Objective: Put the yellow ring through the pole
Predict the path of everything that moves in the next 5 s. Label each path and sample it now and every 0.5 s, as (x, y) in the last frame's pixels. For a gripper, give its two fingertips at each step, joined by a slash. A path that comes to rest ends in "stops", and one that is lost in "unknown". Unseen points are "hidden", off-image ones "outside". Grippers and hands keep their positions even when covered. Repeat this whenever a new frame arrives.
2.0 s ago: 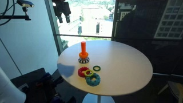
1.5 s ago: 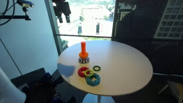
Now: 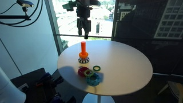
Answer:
gripper: (85, 39)/(80, 35) (89, 47)/(85, 43) (89, 48)/(85, 44) (92, 54)/(88, 48) (92, 64)/(88, 57) (91, 72)/(87, 64) (91, 76)/(87, 68) (91, 77)/(87, 70) stops

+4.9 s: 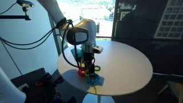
yellow ring: (89, 73) (89, 73) (90, 69) (90, 57) (89, 45) (87, 39) (83, 39) (82, 40) (82, 41) stops
gripper: (90, 77)/(86, 70) (90, 78)/(86, 71) (89, 75)/(87, 70) (90, 61)/(87, 56) (88, 49)/(85, 45) (87, 42)/(84, 39) (83, 42)/(80, 38) (82, 43)/(80, 40) (82, 44)/(79, 41) (83, 44)/(80, 40) (84, 45)/(81, 42)

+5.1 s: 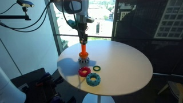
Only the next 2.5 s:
yellow ring: (83, 42) (84, 44) (84, 52) stops
gripper: (84, 45)/(81, 42) (85, 45)/(81, 42) (85, 45)/(80, 42) (84, 43)/(79, 40) (82, 37)/(77, 35) (80, 29)/(75, 27)

